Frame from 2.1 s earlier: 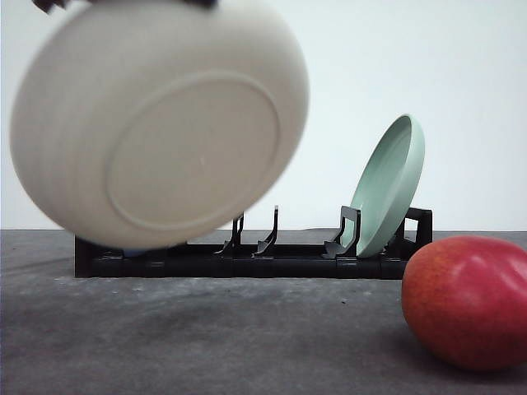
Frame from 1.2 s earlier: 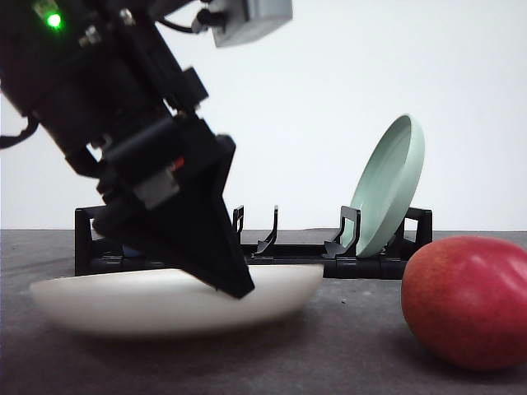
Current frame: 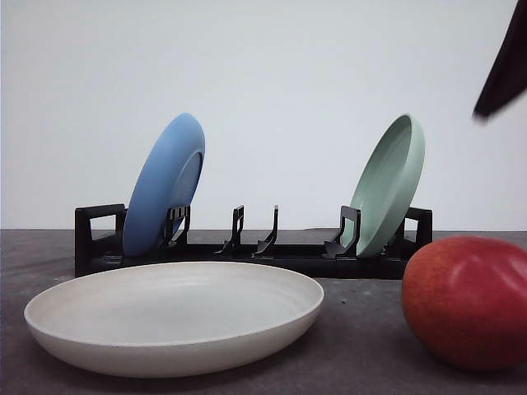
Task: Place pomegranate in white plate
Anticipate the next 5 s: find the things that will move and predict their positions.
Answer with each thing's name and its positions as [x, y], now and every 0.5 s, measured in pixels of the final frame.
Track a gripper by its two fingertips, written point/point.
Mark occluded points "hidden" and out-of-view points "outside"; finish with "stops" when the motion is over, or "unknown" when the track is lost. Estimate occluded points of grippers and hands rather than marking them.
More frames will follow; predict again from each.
red pomegranate: [470, 303] [470, 303] [479, 301] [311, 190] [273, 218] [234, 246] [198, 272] stops
robot's right gripper: [493, 104]/outside [437, 266]/[515, 286] [444, 328]/[506, 338] [271, 192]/[323, 212] [147, 275]/[203, 280] [126, 295]/[204, 298] [148, 146]/[216, 171] [390, 87]/[436, 129] [468, 112]/[471, 114] stops

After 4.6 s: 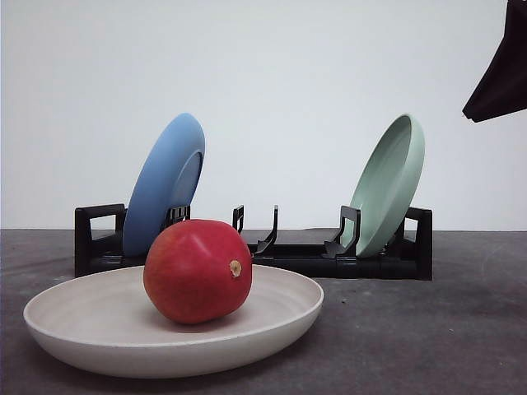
robot's right gripper: [467, 110]/[470, 113] [467, 110]/[470, 113] [467, 110]/[470, 112] [466, 109]/[469, 111] [474, 112]/[477, 114] outside outside stops

